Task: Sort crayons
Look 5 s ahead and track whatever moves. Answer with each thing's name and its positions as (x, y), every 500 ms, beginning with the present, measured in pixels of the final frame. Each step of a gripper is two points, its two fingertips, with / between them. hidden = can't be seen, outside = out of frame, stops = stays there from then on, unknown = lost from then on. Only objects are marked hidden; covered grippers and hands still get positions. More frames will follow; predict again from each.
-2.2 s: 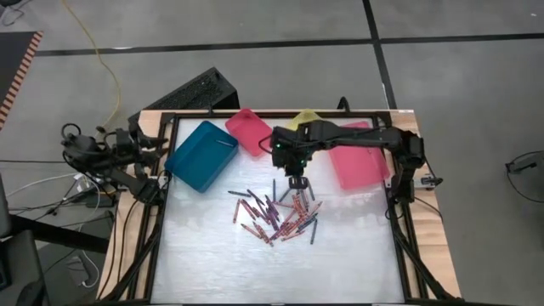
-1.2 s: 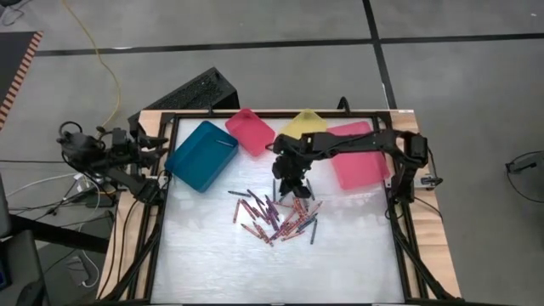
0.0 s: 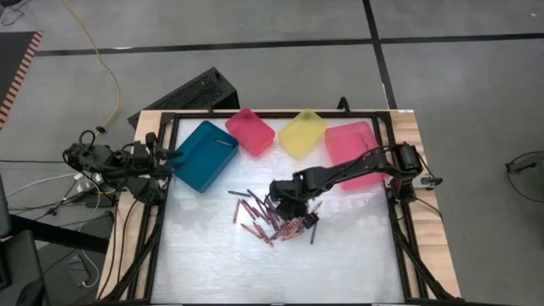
dark blue crayon: hidden hidden hidden hidden hidden hidden (312, 189) (315, 188) (320, 187) (323, 186) (326, 185)
robot's right gripper: (289, 215)/(287, 212) (289, 213)/(286, 210) (290, 216)/(285, 209) (291, 217)/(286, 210) (290, 215)/(286, 208) (289, 211)/(289, 211) (289, 196)/(289, 196) (299, 138)/(299, 138) (307, 130)/(307, 130) (305, 134)/(306, 128) (305, 156)/(308, 150)

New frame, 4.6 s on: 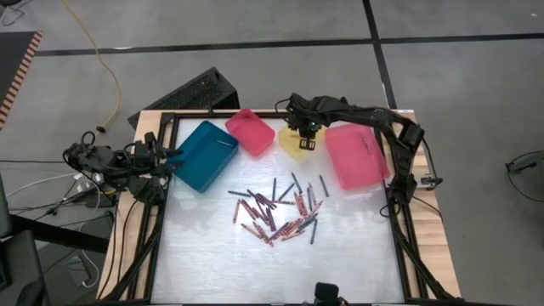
robot's right gripper: (304, 135)/(305, 129) (307, 165)/(310, 159) (323, 177)/(327, 172) (328, 175)/(331, 170) (331, 178)/(331, 178) (333, 180)/(333, 180) (336, 180)/(336, 180) (328, 182)/(328, 182) (305, 186)/(305, 186) (314, 194)/(318, 187) (317, 185)/(323, 178)

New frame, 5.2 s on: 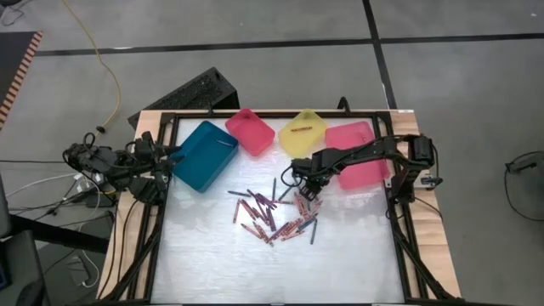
dark blue crayon: (314, 189) (314, 189) (314, 189) hidden hidden (244, 146) (228, 144) (216, 141) (217, 144) (212, 158) (209, 163)
robot's right gripper: (315, 186)/(321, 179) (311, 187)/(316, 180) (315, 187)/(320, 180) (316, 186)/(320, 182) (311, 180)/(311, 180) (258, 151)/(258, 151) (225, 143)/(225, 143) (217, 137)/(217, 136) (220, 143)/(221, 139) (223, 183)/(223, 178) (233, 190)/(233, 185)

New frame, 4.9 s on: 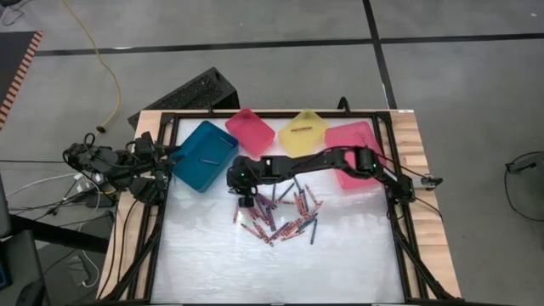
dark blue crayon: (209, 162) (207, 168) (203, 176) stops
dark blue crayon: (239, 194) (239, 194) (239, 194) (239, 194) (239, 194) (237, 193) (235, 193) (234, 192) (231, 184) (221, 163) (219, 138)
robot's right gripper: (231, 189)/(231, 184) (236, 191)/(236, 187) (236, 191)/(236, 186) (236, 191)/(236, 187) (237, 191)/(237, 186) (237, 193)/(237, 188) (237, 194)/(237, 190) (237, 191)/(237, 190) (231, 184)/(231, 184) (220, 161)/(220, 161) (219, 136)/(219, 136)

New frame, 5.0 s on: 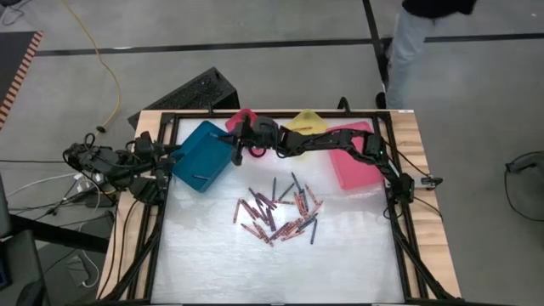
robot's left gripper: (182, 147)/(185, 154) (182, 146)/(185, 153) (182, 147)/(185, 154) (182, 148)/(185, 154) (185, 155)/(187, 161) (192, 164)/(192, 171) stops
robot's right gripper: (219, 136)/(219, 136) (215, 135)/(215, 135) (207, 138)/(207, 137) (209, 143)/(210, 138) (247, 163)/(248, 157) (286, 193)/(286, 187) (299, 181)/(303, 177) (295, 177)/(299, 173) stops

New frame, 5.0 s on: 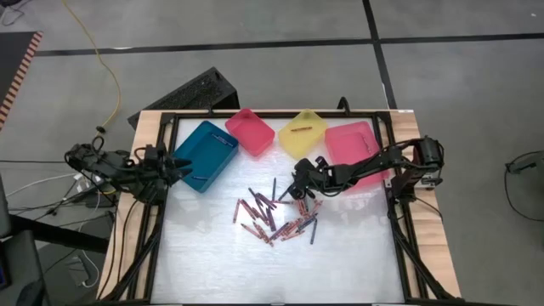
robot's right gripper: (294, 175)/(298, 172) (293, 177)/(297, 174) (293, 177)/(297, 174) (293, 177)/(297, 174) (293, 177)/(297, 174) (293, 177)/(297, 174) (293, 176)/(297, 172) (292, 176)/(296, 172) (287, 179)/(291, 175) (287, 172)/(290, 168) (300, 186)/(302, 183)

